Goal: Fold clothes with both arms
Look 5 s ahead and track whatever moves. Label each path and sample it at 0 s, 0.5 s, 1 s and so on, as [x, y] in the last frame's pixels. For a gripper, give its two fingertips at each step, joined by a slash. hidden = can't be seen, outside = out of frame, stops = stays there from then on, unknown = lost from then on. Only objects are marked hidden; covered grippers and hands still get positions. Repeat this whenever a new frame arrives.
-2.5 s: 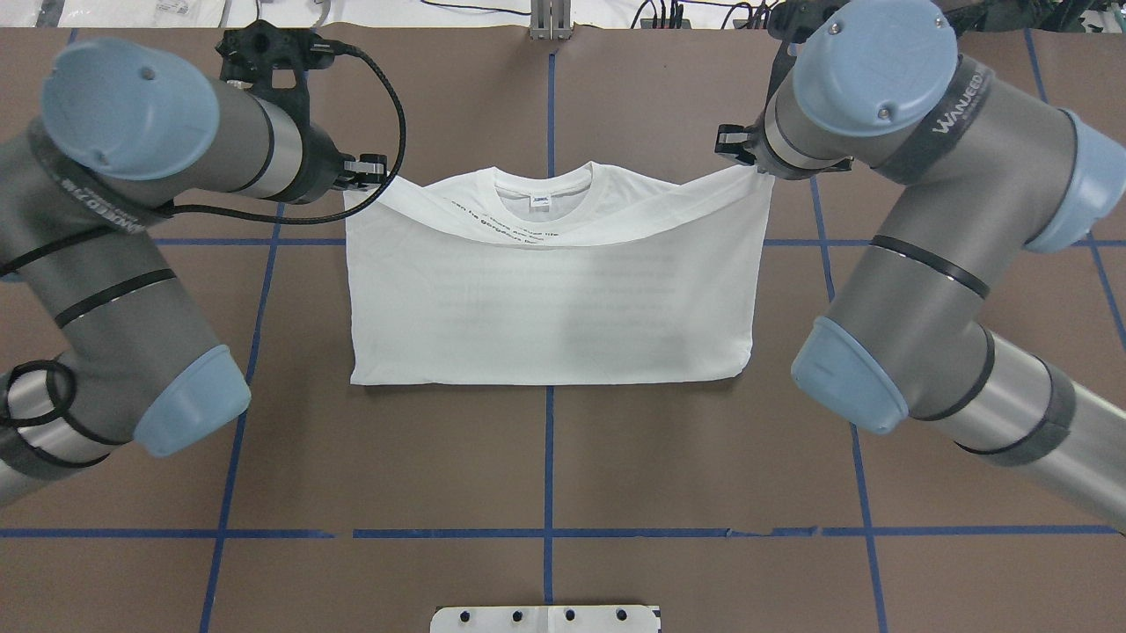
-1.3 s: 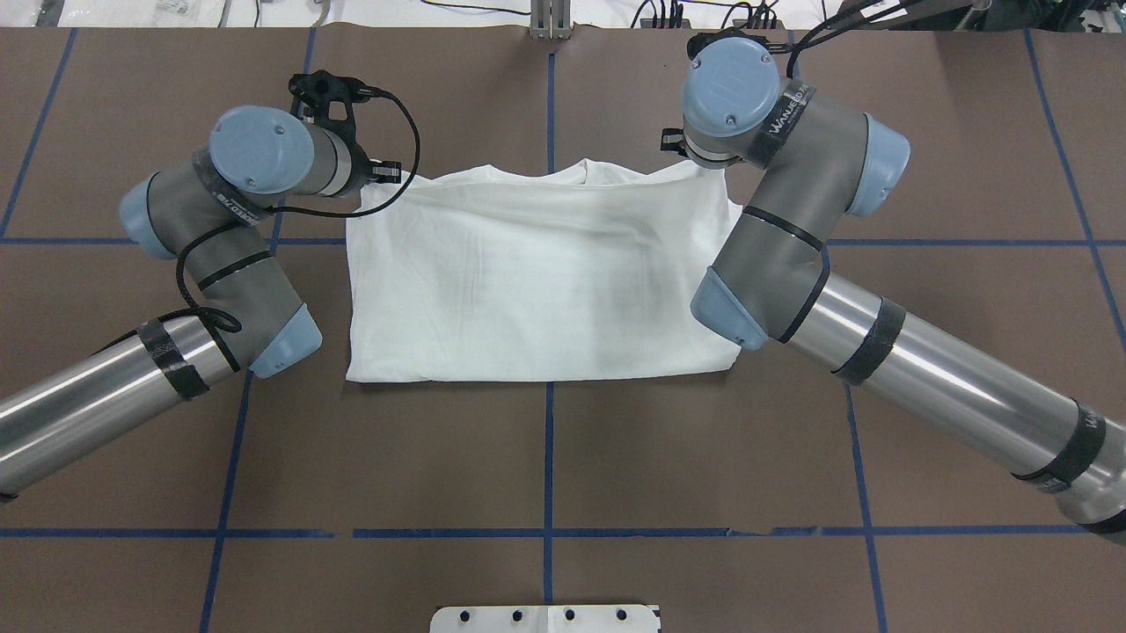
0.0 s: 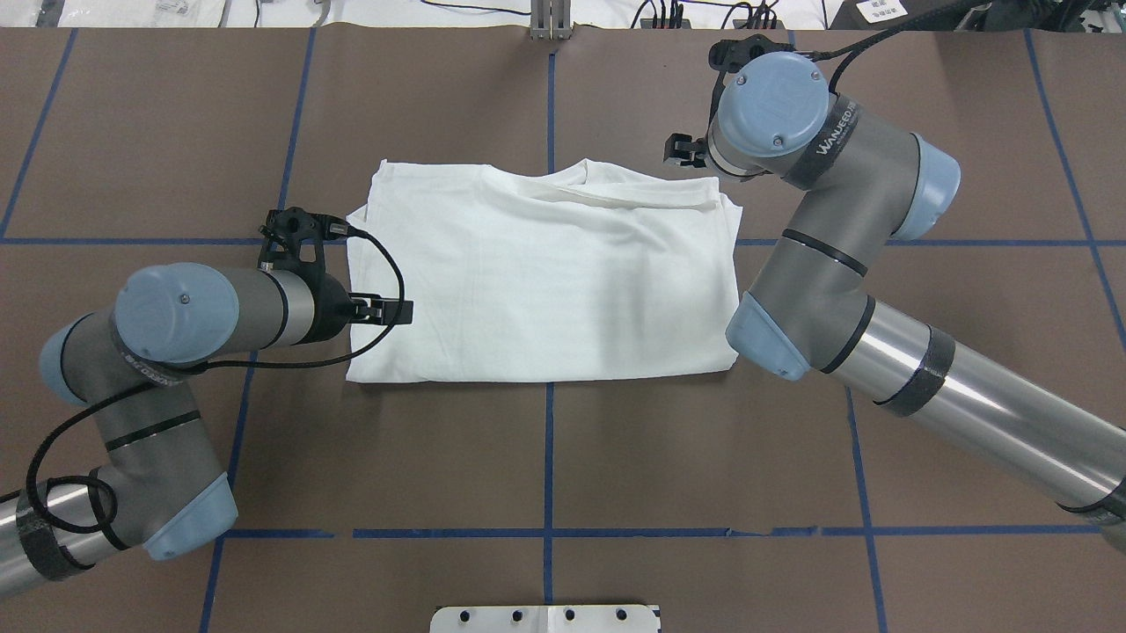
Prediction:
white T-shirt: [542, 274] [542, 274] [542, 274] [542, 274] [542, 274] [539, 273] [508, 268] [487, 265] stops
robot's left gripper: [349, 297]/[408, 306] [340, 339]/[398, 349] [357, 357]/[398, 364] [359, 365]/[388, 370] [346, 373]/[347, 373] [337, 361]/[337, 361] [263, 262]/[263, 262] [225, 118]/[226, 118] [238, 89]/[246, 93] [212, 164]/[260, 182] [260, 249]/[308, 264]
robot's right gripper: [688, 162]/[756, 167] [685, 164]/[753, 170] [684, 167]/[751, 172] [682, 167]/[750, 173] [680, 169]/[748, 175] [675, 174]/[743, 179] [666, 176]/[734, 182] [637, 189]/[705, 198] [626, 196]/[694, 205] stops

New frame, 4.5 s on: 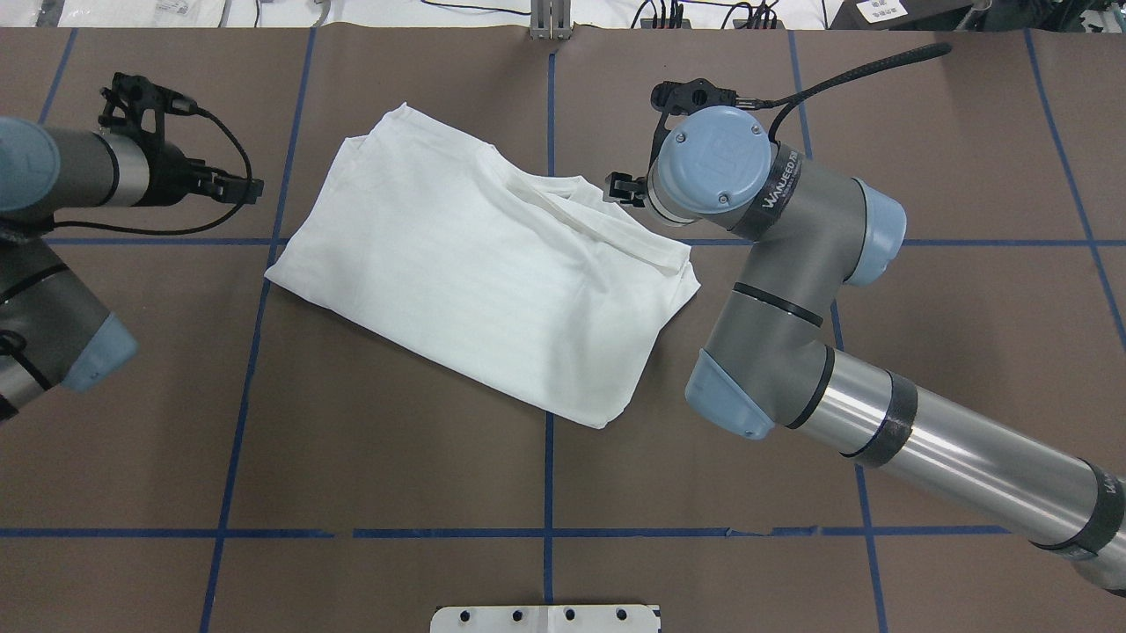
white T-shirt: [487, 265] [487, 265] [487, 265] [468, 263] [427, 248] [390, 222] stops
robot's left gripper: [212, 165]/[260, 183] [261, 250]/[308, 265] [284, 266]/[311, 275] [293, 270]/[296, 270] [231, 188]/[234, 189] [251, 89]/[254, 90] [230, 76]/[278, 95] [218, 86]/[276, 110] [218, 88]/[276, 112] [218, 90]/[276, 114] [212, 96]/[270, 120]
robot's right gripper: [628, 199]/[696, 207] [629, 200]/[697, 209] [631, 201]/[698, 209] [631, 201]/[698, 210] [626, 205]/[693, 214] [598, 226]/[666, 237] [533, 273]/[596, 296] [489, 306]/[542, 337] [492, 327]/[534, 354] [491, 338]/[532, 364] [497, 340]/[519, 354]

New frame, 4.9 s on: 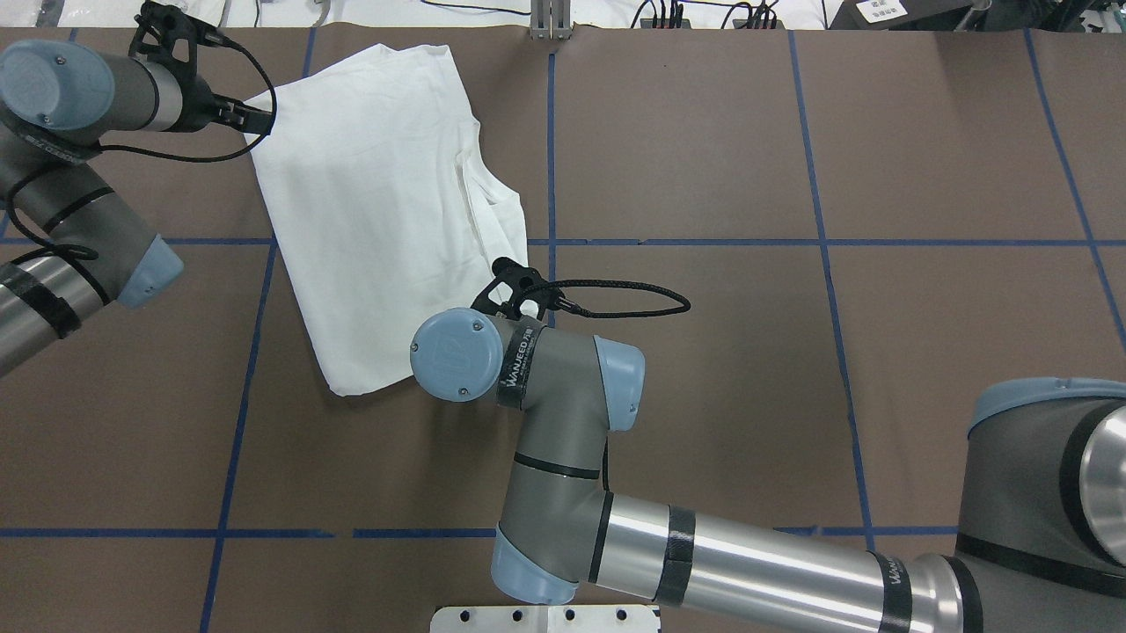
white T-shirt: [385, 220] [385, 220] [390, 217] [411, 218] [455, 256] [491, 293] [497, 312] stops
robot's right gripper: [496, 340]/[520, 355] [500, 335]/[521, 347] [516, 330]/[516, 331] [579, 306]/[579, 307] [660, 335]/[661, 335] [627, 419]/[627, 419] [599, 459]/[600, 459] [581, 426]/[625, 436] [575, 367]/[646, 366] [574, 341]/[639, 337] [589, 346]/[653, 340]

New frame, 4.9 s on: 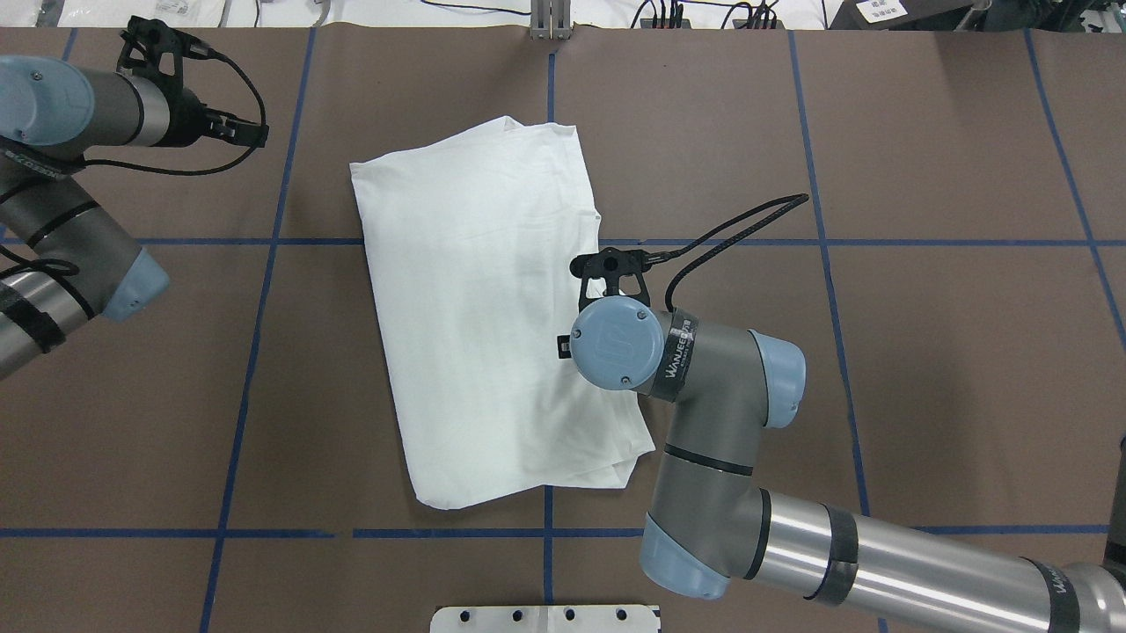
robot's left gripper: [210, 111]/[267, 132] [209, 112]/[266, 133] [211, 121]/[267, 139] [242, 212]/[295, 217] [317, 361]/[368, 347] [380, 453]/[426, 432] [405, 472]/[448, 453] [409, 484]/[454, 466] [429, 479]/[446, 472] [439, 475]/[440, 475] [441, 475]/[441, 474]
robot's right gripper: [586, 345]/[650, 339] [622, 340]/[685, 330] [674, 304]/[740, 291] [664, 295]/[728, 294] [682, 293]/[745, 305] [683, 293]/[746, 306] [684, 292]/[747, 305] [685, 293]/[748, 306] [685, 293]/[748, 306] [676, 304]/[738, 320] [630, 360]/[686, 390]

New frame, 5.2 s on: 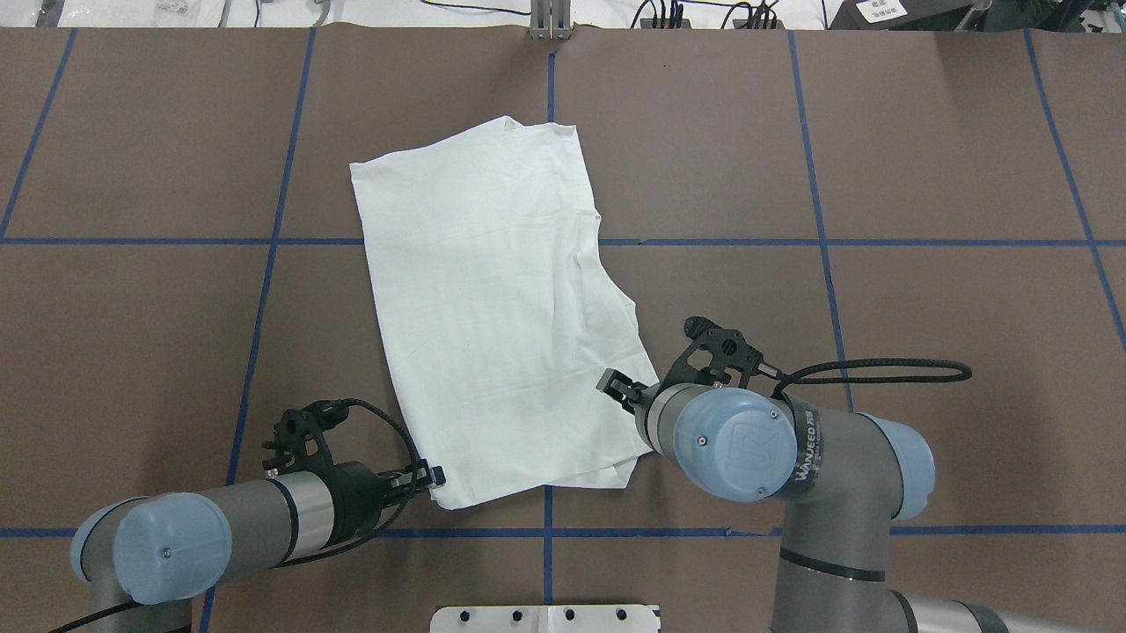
white T-shirt: [501, 316] [501, 316] [501, 316] [501, 316] [501, 316] [501, 316] [505, 345] [510, 389] [512, 407] [508, 379] [505, 355]
robot's left gripper: [441, 475]/[442, 474] [441, 473]/[442, 473] [441, 472]/[441, 472] [441, 472]/[442, 472] [440, 471]/[441, 471] [441, 471]/[441, 471] [444, 471]/[445, 471] [446, 488]/[447, 488] [427, 509]/[428, 508] [426, 401]/[427, 400] [401, 309]/[402, 309]
robot's right gripper: [617, 391]/[671, 424] [606, 438]/[653, 472] [600, 448]/[645, 482] [593, 449]/[637, 483] [594, 450]/[634, 482] [610, 456]/[617, 462] [618, 446]/[620, 447] [646, 479]/[648, 480] [644, 490]/[646, 492] [593, 365]/[595, 366] [552, 266]/[554, 267]

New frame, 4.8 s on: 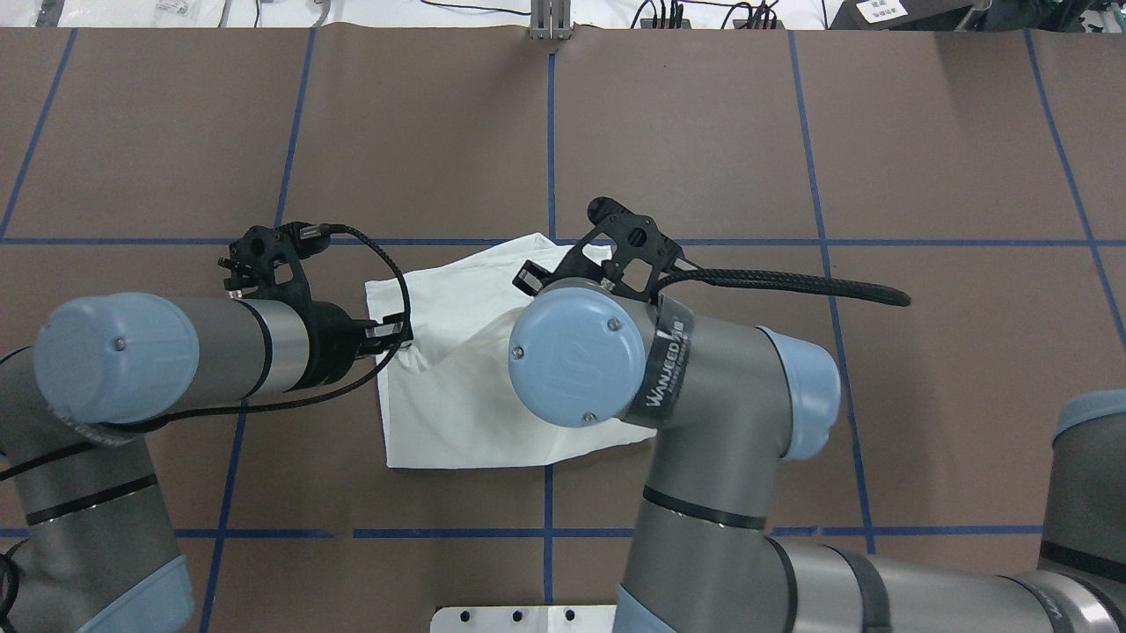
white T-shirt: [507, 360] [502, 347] [496, 334] [491, 321] stops
robot's left gripper: [407, 338]/[408, 338] [402, 288]/[403, 288] [387, 262]/[388, 262] [362, 256]/[404, 252] [354, 250]/[417, 247] [307, 189]/[367, 205] [276, 166]/[336, 186] [274, 166]/[334, 185] [271, 168]/[331, 187] [270, 168]/[330, 187] [260, 179]/[320, 198]
robot's right gripper: [573, 300]/[574, 301] [541, 239]/[542, 240] [552, 225]/[554, 226] [532, 208]/[562, 219] [522, 199]/[585, 221] [516, 227]/[579, 245] [505, 276]/[570, 282] [522, 310]/[584, 308] [548, 246]/[607, 246] [595, 190]/[653, 190] [585, 172]/[647, 172]

